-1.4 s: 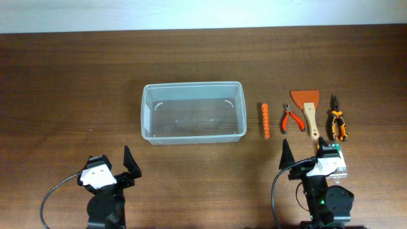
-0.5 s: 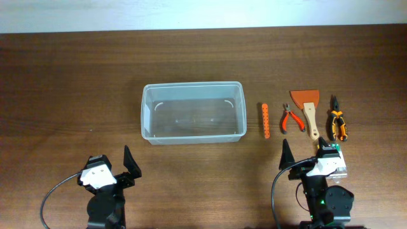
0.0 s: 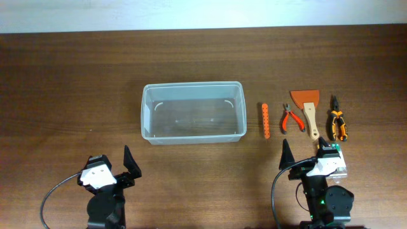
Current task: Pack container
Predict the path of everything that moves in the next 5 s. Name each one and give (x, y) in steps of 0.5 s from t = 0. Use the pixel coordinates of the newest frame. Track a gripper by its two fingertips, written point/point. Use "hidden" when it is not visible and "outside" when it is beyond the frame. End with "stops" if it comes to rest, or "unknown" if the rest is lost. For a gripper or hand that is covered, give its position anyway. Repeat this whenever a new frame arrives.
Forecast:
robot's right gripper: (286, 141)/(318, 138) (287, 140)/(320, 138) (302, 118)/(338, 121) (298, 55)/(333, 58) (275, 71)/(306, 71) (262, 92)/(277, 91) (263, 107)/(277, 106) (263, 113)/(276, 112) (261, 118)/(275, 118) (261, 123)/(273, 122) (265, 122)/(268, 122)

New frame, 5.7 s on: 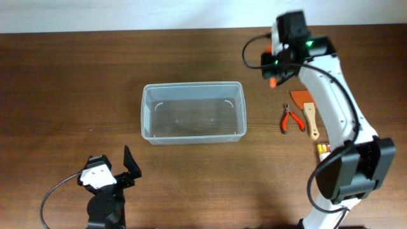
orange socket rail: (271, 67) (245, 76) (216, 106) (205, 122) (203, 129) stops
robot's right gripper: (269, 65)/(270, 65) (221, 80)/(221, 79) (210, 112)/(210, 111) (205, 122)/(206, 118) (203, 128)/(210, 106) (284, 63)/(312, 57) (298, 90)/(318, 91) (290, 124)/(301, 125) (284, 123)/(295, 124) (273, 118)/(284, 120) (278, 118)/(286, 120)

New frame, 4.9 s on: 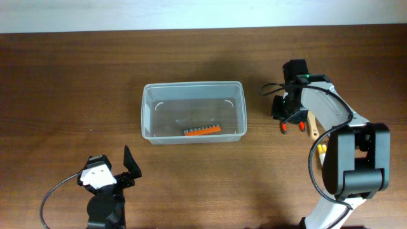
small red-handled cutters: (291, 119) (291, 119) (291, 119) (291, 119) (291, 119) (292, 120) (296, 95) hidden (206, 80) (203, 101) (204, 115)
robot's right gripper: (278, 117)/(286, 119) (284, 119)/(292, 121) (285, 117)/(293, 120) (284, 118)/(292, 120) (281, 118)/(289, 121) (283, 121)/(287, 122) (285, 115)/(286, 116) (267, 54)/(268, 54) (209, 86)/(210, 86) (202, 110)/(203, 109) (204, 124)/(207, 119)

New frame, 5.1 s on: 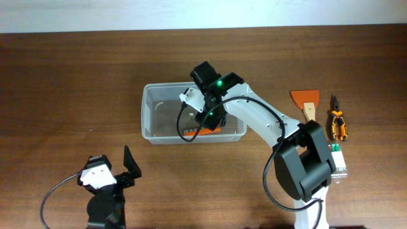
orange scraper with wooden handle: (308, 111) (308, 111) (308, 111) (308, 111) (308, 111) (308, 111) (307, 111) (305, 111) (304, 105) (305, 70) (261, 55)
robot's right gripper: (203, 126)/(208, 117) (217, 105)/(226, 96) (286, 78)/(300, 74) (307, 91)/(322, 89) (299, 113)/(311, 111) (302, 117)/(318, 116) (301, 112)/(317, 109) (299, 117)/(314, 115) (304, 115)/(308, 115) (309, 99)/(312, 98) (269, 44)/(272, 43)

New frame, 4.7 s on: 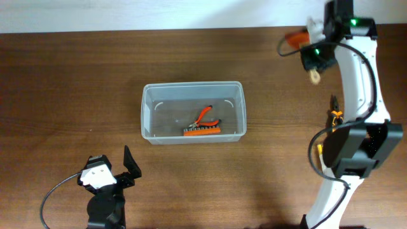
orange scraper with wooden handle: (306, 54) (221, 56) (191, 98) (199, 120) stops
robot's right gripper: (306, 61)/(308, 60) (226, 60)/(228, 58) (203, 104)/(205, 100) (208, 125)/(211, 119) (212, 102)/(227, 86) (298, 70)/(321, 65) (323, 102)/(340, 103) (318, 122)/(330, 123) (327, 123)/(339, 125) (323, 127)/(335, 129) (321, 130)/(332, 131)

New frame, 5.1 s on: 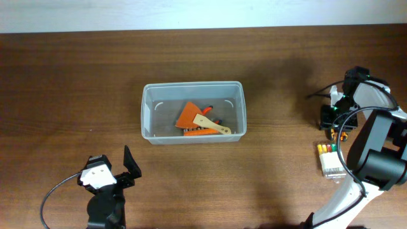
orange and black long-nose pliers: (338, 120) (338, 119) (341, 105) (298, 74) (215, 80) (182, 101) (180, 112) stops
robot's right gripper: (321, 129)/(333, 130) (326, 126)/(331, 126) (330, 123)/(331, 123) (307, 59)/(309, 59) (213, 91)/(214, 89) (196, 108)/(196, 106) (192, 120)/(192, 118) (197, 127)/(204, 101) (279, 80)/(312, 60) (324, 106)/(365, 103) (319, 146)/(354, 143)

